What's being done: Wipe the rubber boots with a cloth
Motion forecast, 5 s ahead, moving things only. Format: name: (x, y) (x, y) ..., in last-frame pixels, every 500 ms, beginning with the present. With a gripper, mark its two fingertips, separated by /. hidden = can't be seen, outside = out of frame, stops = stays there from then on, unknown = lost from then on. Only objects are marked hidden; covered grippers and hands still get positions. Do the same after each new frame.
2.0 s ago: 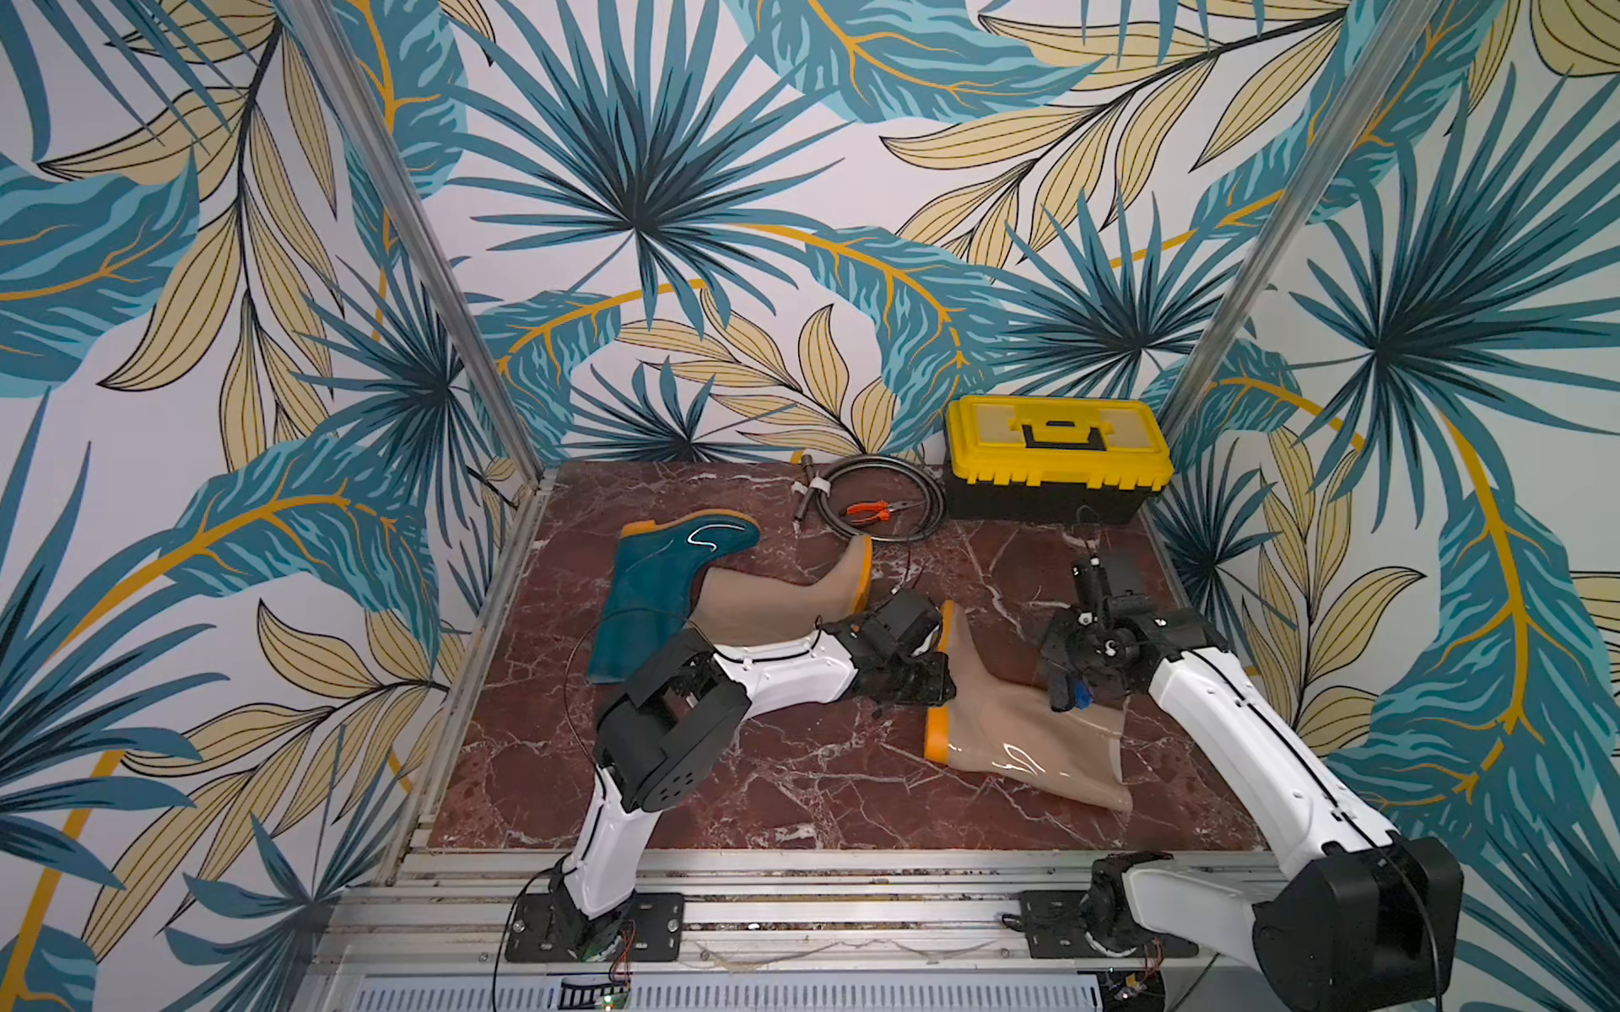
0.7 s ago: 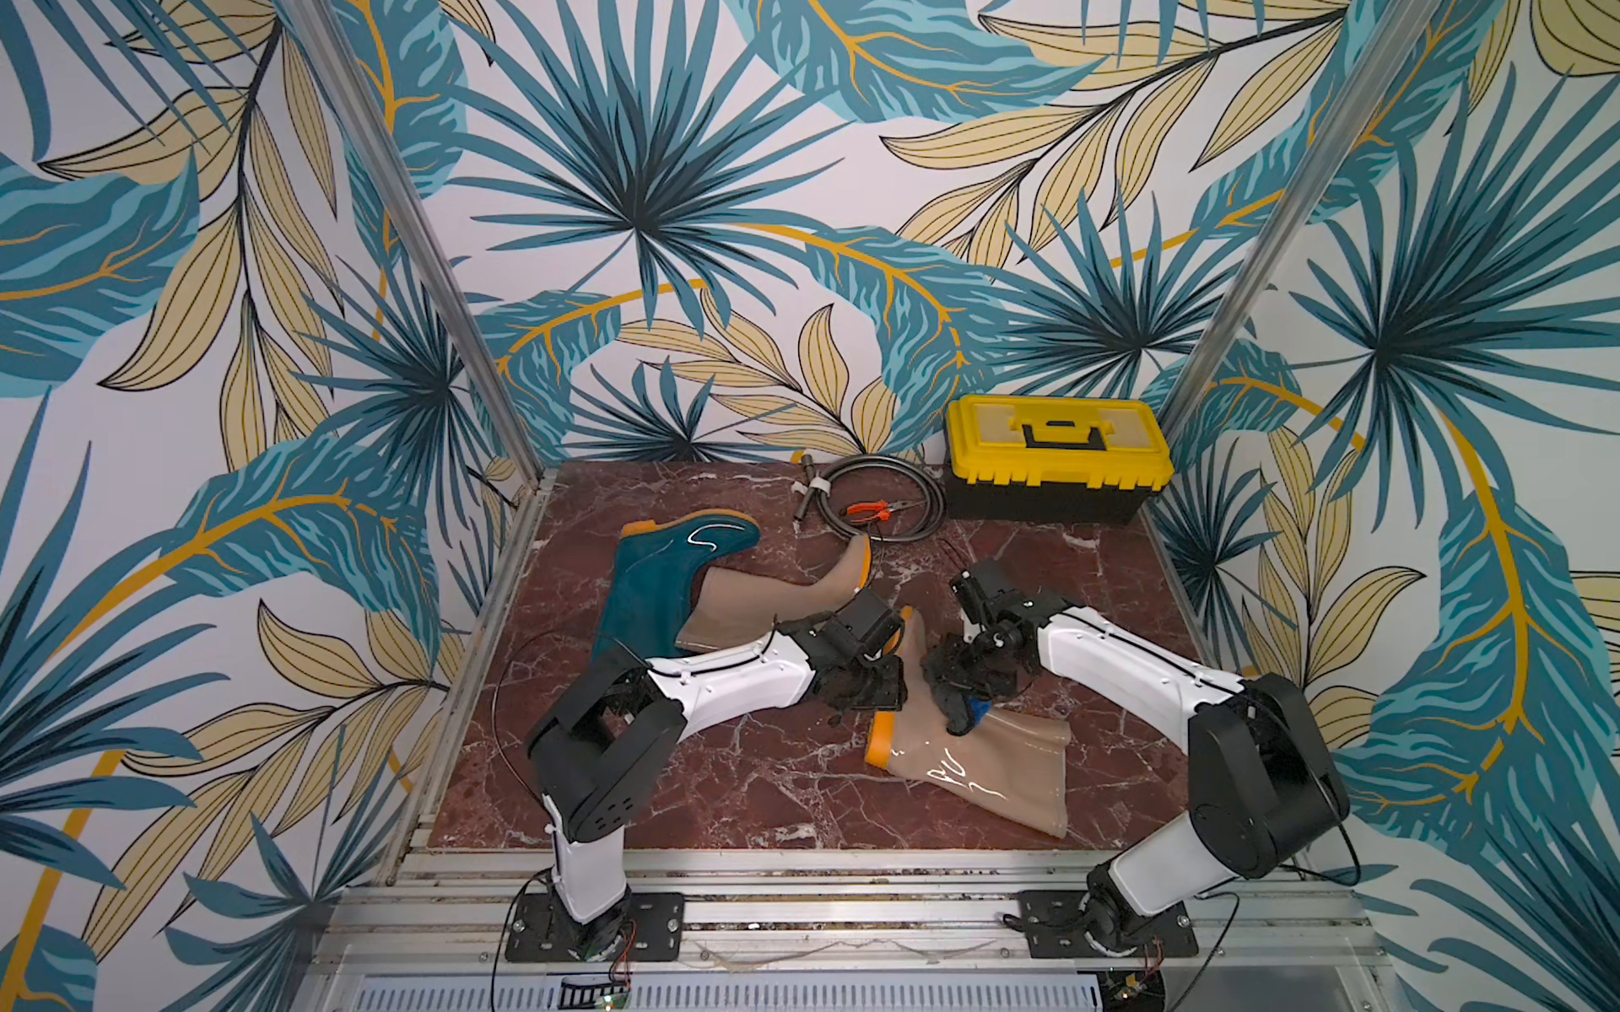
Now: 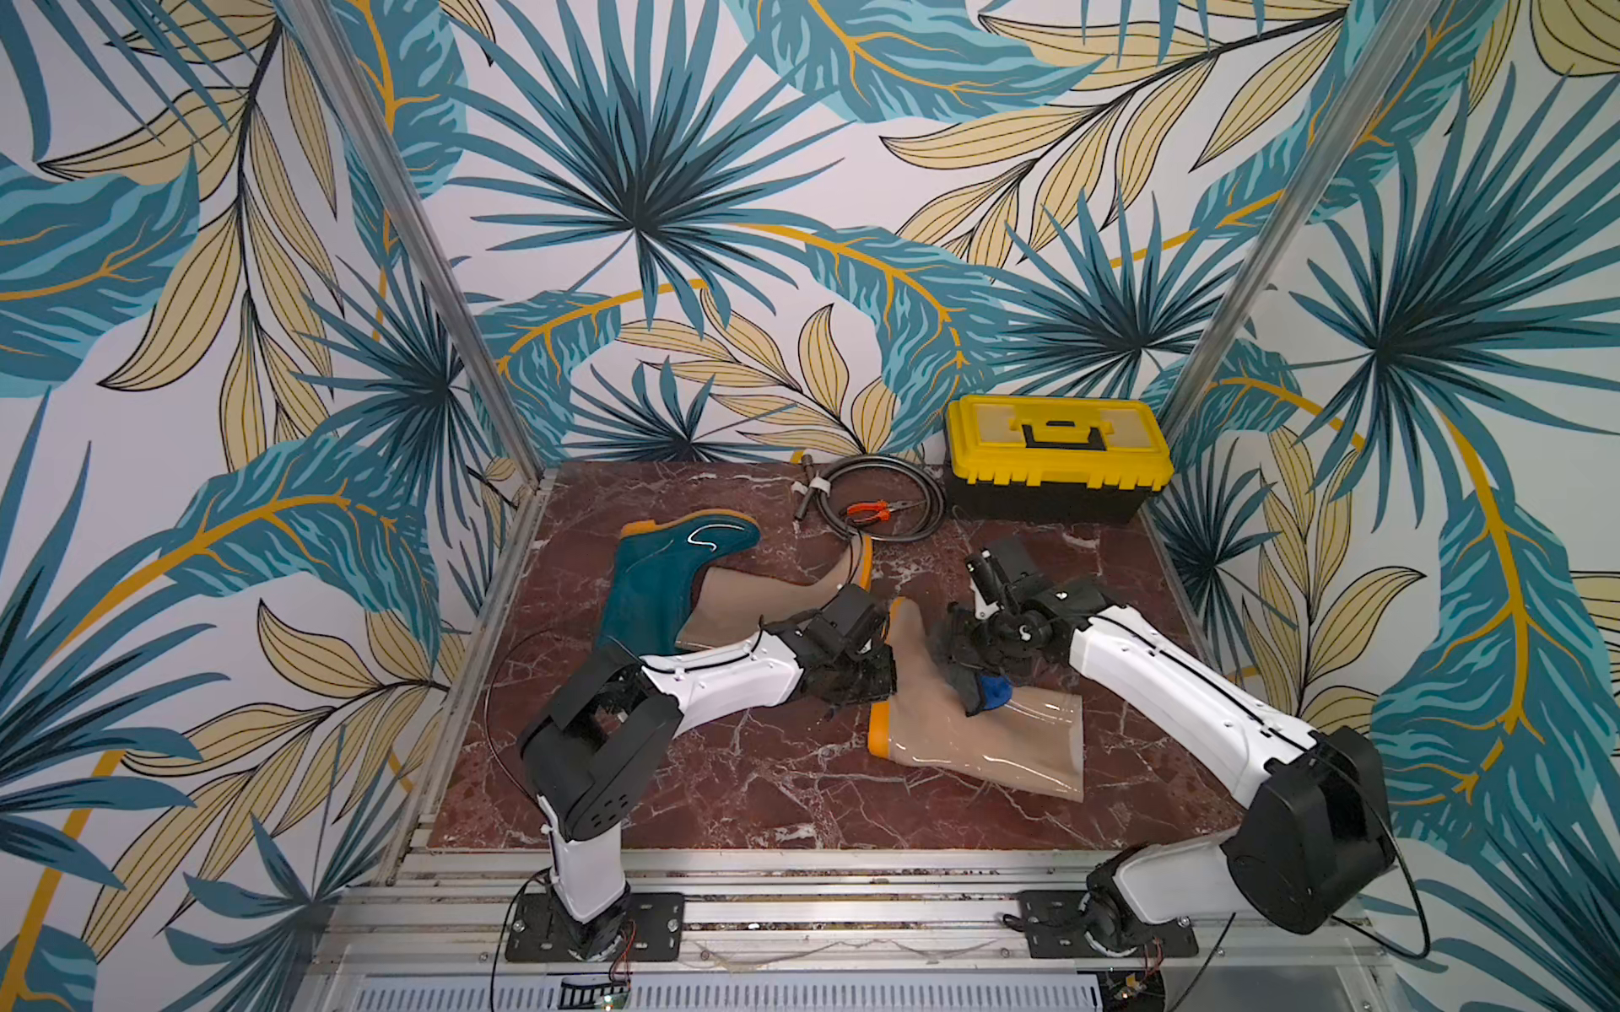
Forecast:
blue and grey cloth: (972, 665) (992, 688) (982, 683) (1040, 693) (1020, 645) (990, 691) (980, 693) (964, 693) (964, 696) (987, 691) (957, 713)
robot's right gripper: (955, 656)/(958, 657) (998, 683)/(1001, 684) (972, 674)/(975, 675) (1032, 688)/(1035, 689) (1009, 640)/(1013, 641) (997, 701)/(1000, 702) (973, 683)/(976, 685) (968, 700)/(971, 701) (951, 688)/(954, 689) (986, 696)/(989, 697) (939, 707)/(942, 708)

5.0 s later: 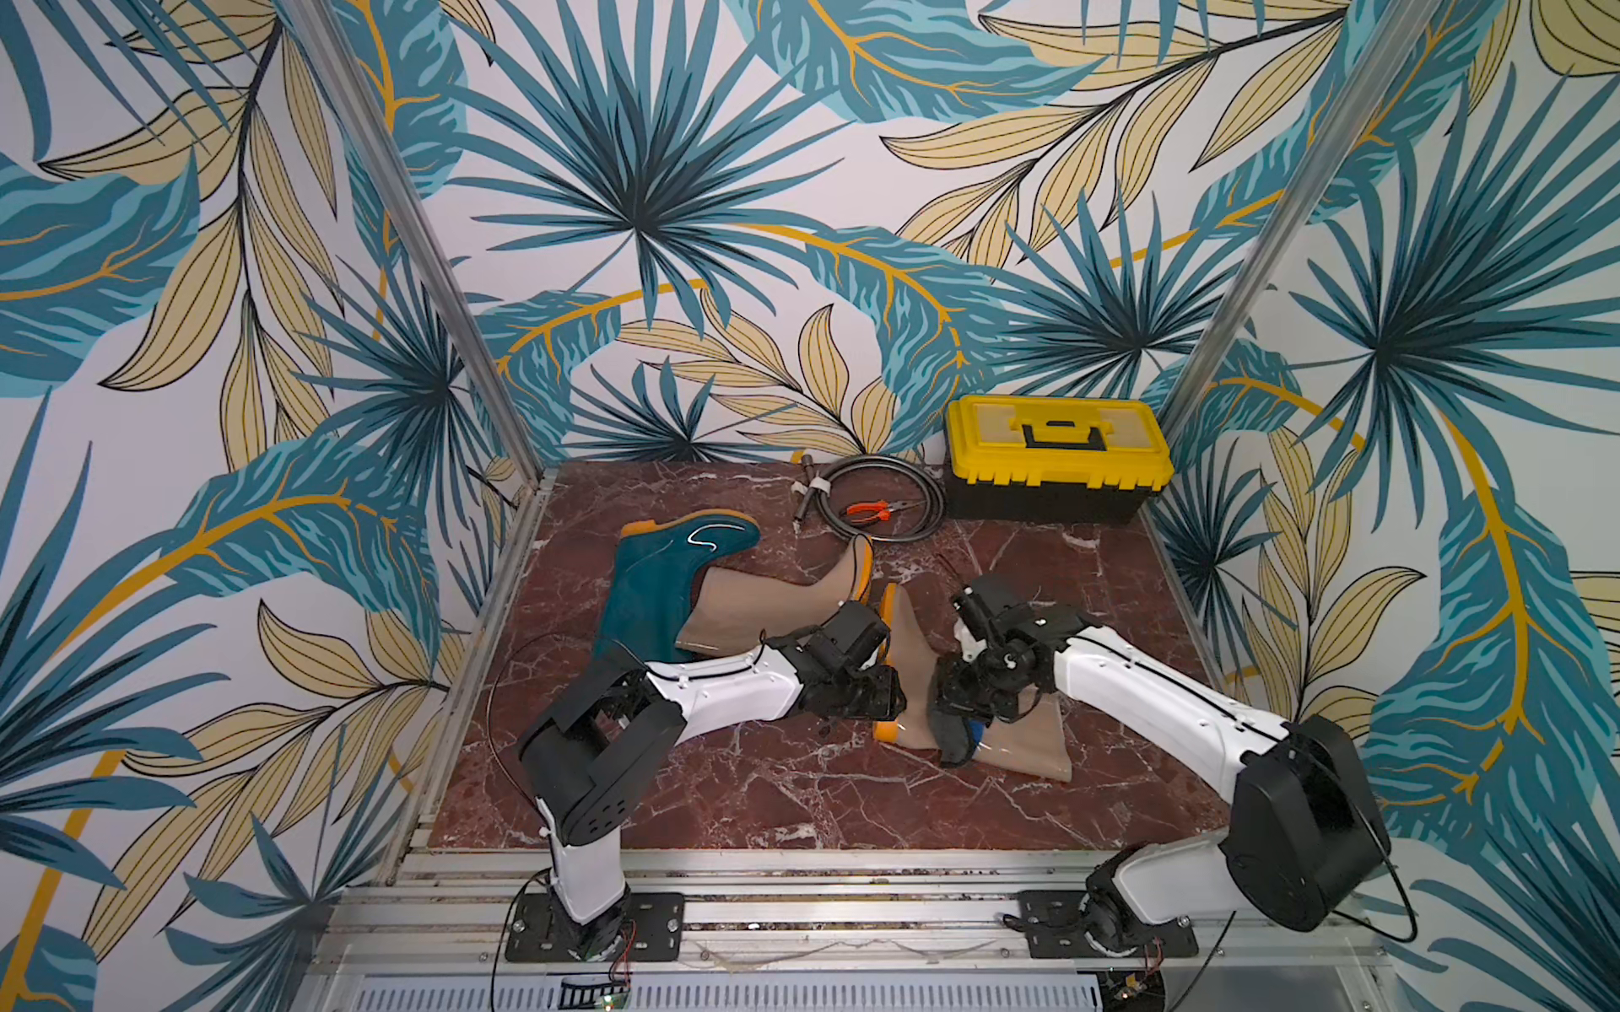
blue and grey cloth: (957, 713) (984, 729) (1011, 746) (1038, 762) (941, 762) (1005, 760) (1018, 756) (1011, 704) (962, 604) (943, 616) (945, 661)
robot's right gripper: (939, 707)/(942, 708) (1018, 735)/(1020, 737) (930, 726)/(933, 727) (1042, 754)/(1045, 756) (911, 743)/(914, 744) (1014, 754)/(1016, 757) (954, 742)/(957, 743) (1033, 729)/(1036, 731) (950, 573)/(952, 575) (914, 627)/(917, 629) (930, 618)/(932, 619)

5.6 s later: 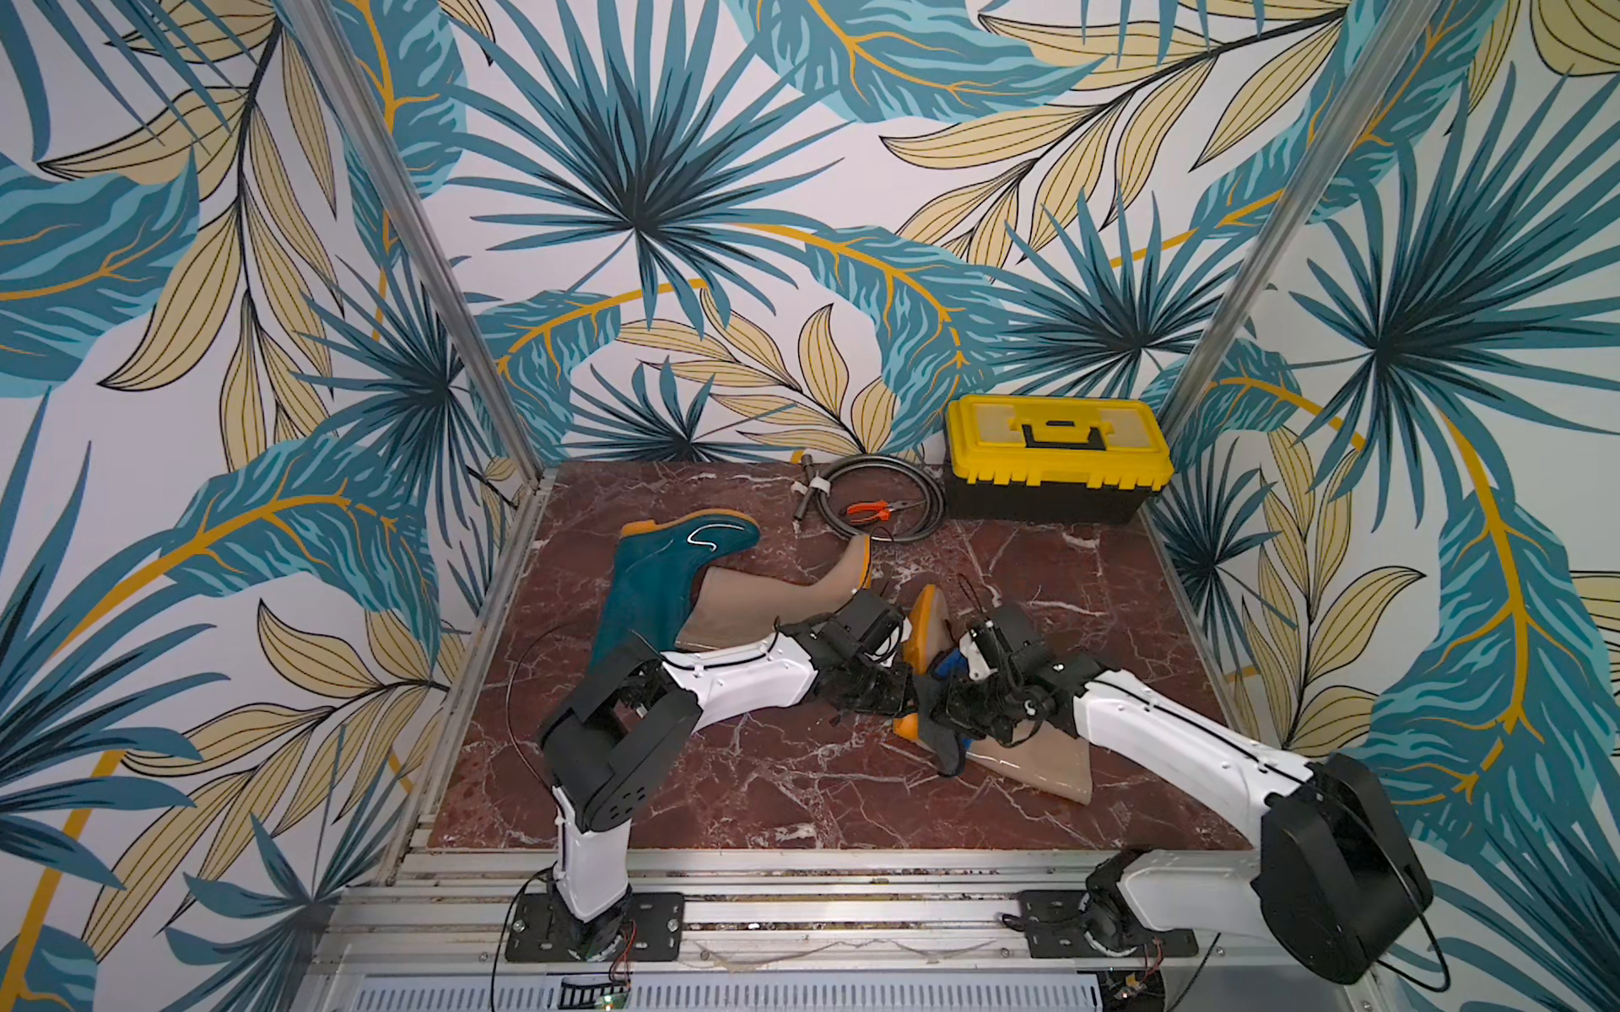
blue and grey cloth: (947, 716) (942, 671) (940, 677) (934, 664) (995, 676) (1000, 688) (937, 688) (835, 714) (814, 726) stops
robot's left gripper: (906, 705)/(917, 705) (906, 704)/(917, 704) (905, 704)/(915, 704) (903, 704)/(913, 704) (902, 701)/(912, 701) (894, 688)/(911, 688) (824, 635)/(849, 633) (760, 641)/(785, 636) (762, 645)/(787, 640) (873, 660)/(899, 662) (913, 668)/(940, 671)
robot's right gripper: (930, 718)/(933, 719) (934, 622)/(937, 623) (926, 696)/(929, 698) (915, 642)/(917, 643) (1027, 688)/(1030, 691) (993, 676)/(996, 677) (942, 680)/(945, 681) (813, 708)/(817, 708) (824, 695)/(874, 695) (982, 704)/(1029, 741) (1002, 737)/(1035, 789)

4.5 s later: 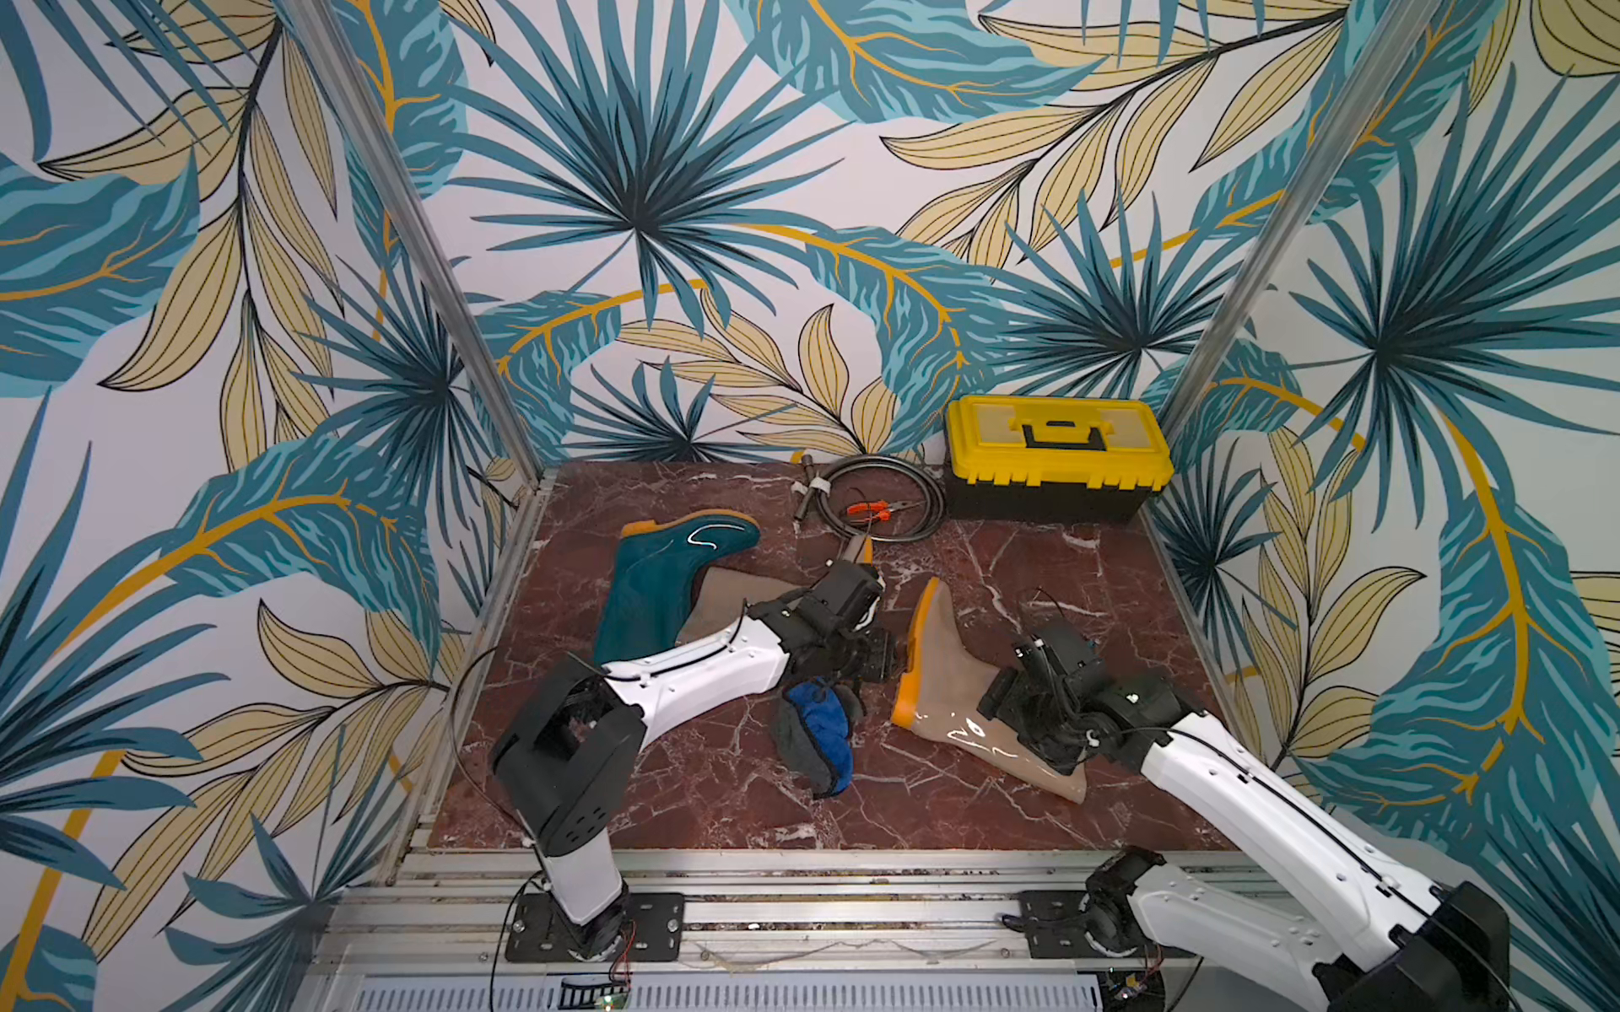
beige rubber boot with orange sole: (982, 703) (981, 701) (980, 699) (994, 663) (1018, 604) (1047, 554) (1080, 534) (1097, 531) (1109, 531) stops
robot's left gripper: (873, 660)/(899, 662) (913, 668)/(940, 671) (910, 671)/(937, 674) (902, 675)/(929, 678) (903, 659)/(934, 663) (909, 652)/(940, 657) (913, 647)/(944, 652) (913, 639)/(944, 645) (885, 630)/(917, 635) (806, 630)/(841, 630) (767, 659)/(803, 658)
robot's right gripper: (982, 704)/(1029, 741) (1002, 737)/(1035, 789) (1033, 744)/(1053, 801) (1042, 718)/(1043, 720) (1088, 555)/(1089, 555) (1110, 501)/(1112, 501) (1169, 485)/(1173, 486) (1161, 473)/(1220, 495) (1145, 497)/(1206, 523) (1058, 526)/(1116, 547) (861, 580)/(911, 593)

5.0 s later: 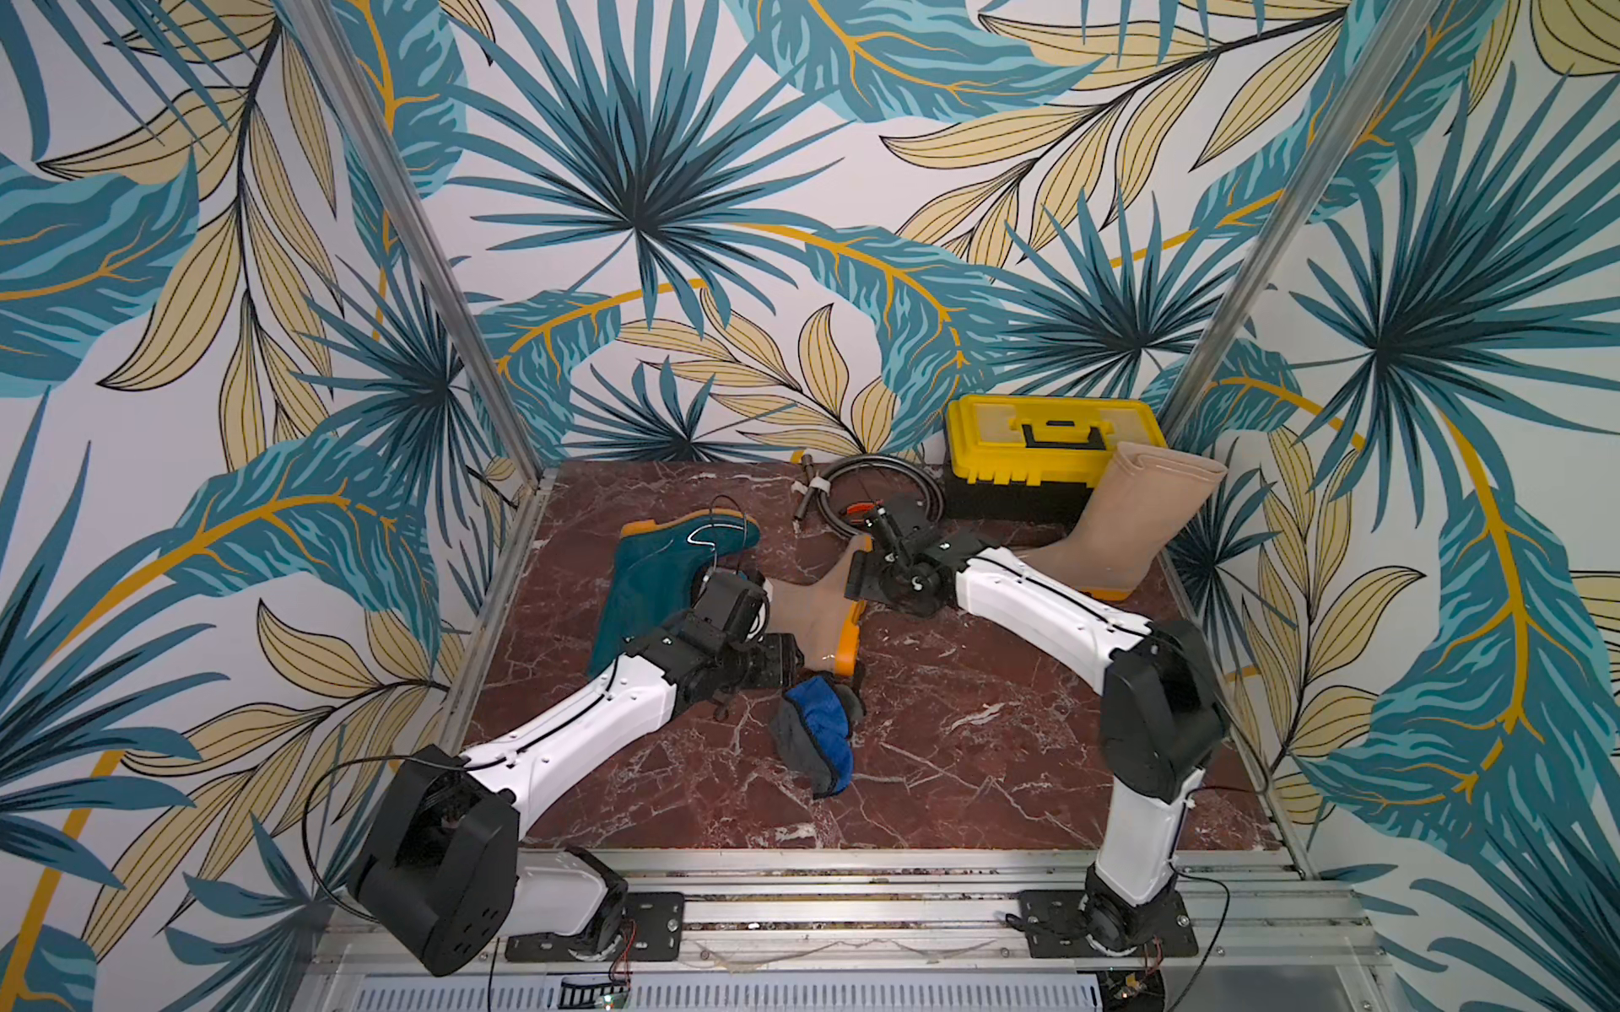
beige rubber boot with orange sole: (787, 610) (791, 610) (837, 618) (897, 662) (875, 707) (861, 719) (859, 716) (861, 712) (866, 721) stops
blue and grey cloth: (815, 731) (815, 733) (809, 738) (771, 716) (799, 693) (817, 708) (822, 715) (825, 697) (845, 671) (894, 649) (858, 664)
robot's left gripper: (767, 664)/(803, 663) (806, 719)/(848, 728) (793, 723)/(813, 727) (751, 712)/(754, 712) (777, 658)/(781, 658) (805, 690)/(838, 693) (788, 713)/(848, 717) (819, 695)/(823, 695) (832, 680)/(837, 680) (900, 633)/(905, 633) (881, 673)/(886, 673)
robot's right gripper: (854, 581)/(904, 594) (835, 593)/(872, 604) (894, 606)/(901, 608) (961, 645)/(969, 646) (913, 683)/(939, 686) (913, 697)/(964, 707) (900, 728)/(946, 744) (915, 736)/(933, 743) (914, 732)/(962, 742) (933, 709)/(963, 719) (925, 710)/(936, 715)

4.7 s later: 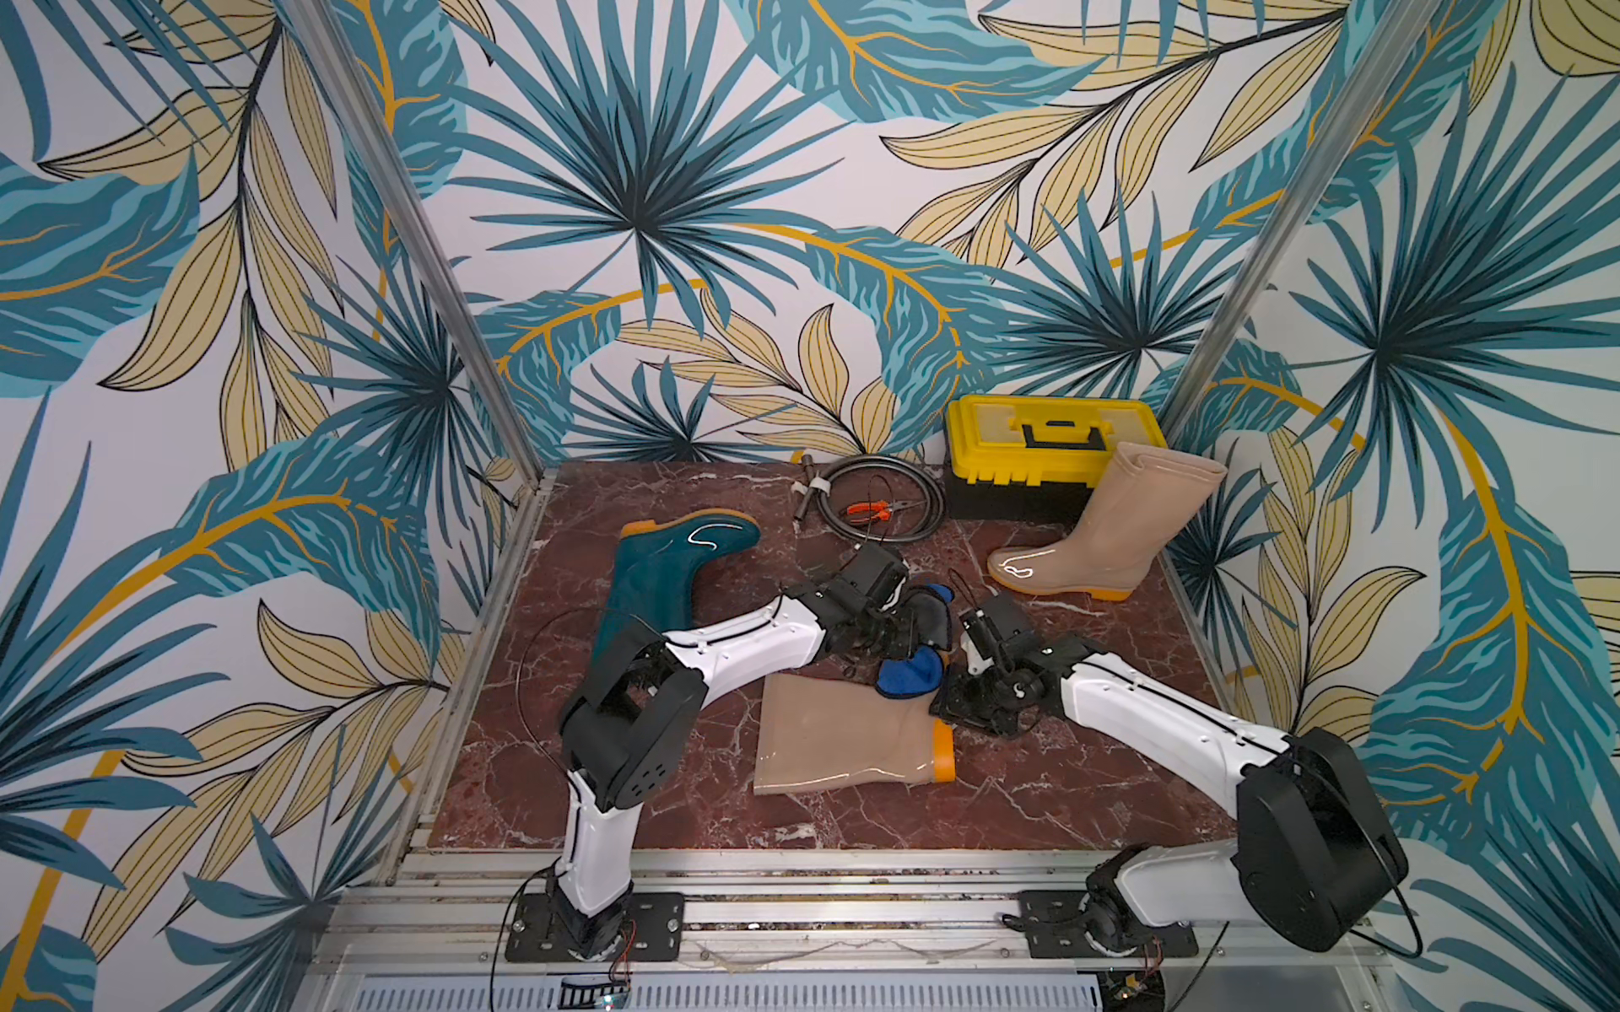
blue and grey cloth: (914, 643) (830, 675) (825, 682) (850, 690) (842, 682) (856, 681) (807, 681) (916, 716) (769, 676) (808, 660) (793, 685)
robot's left gripper: (913, 643)/(917, 644) (833, 687)/(838, 686) (853, 668)/(858, 668) (866, 686)/(871, 686) (811, 682)/(816, 682) (868, 683)/(873, 683) (807, 679)/(812, 678) (897, 722)/(902, 722) (762, 673)/(766, 672) (892, 697)/(896, 697) (788, 699)/(793, 698)

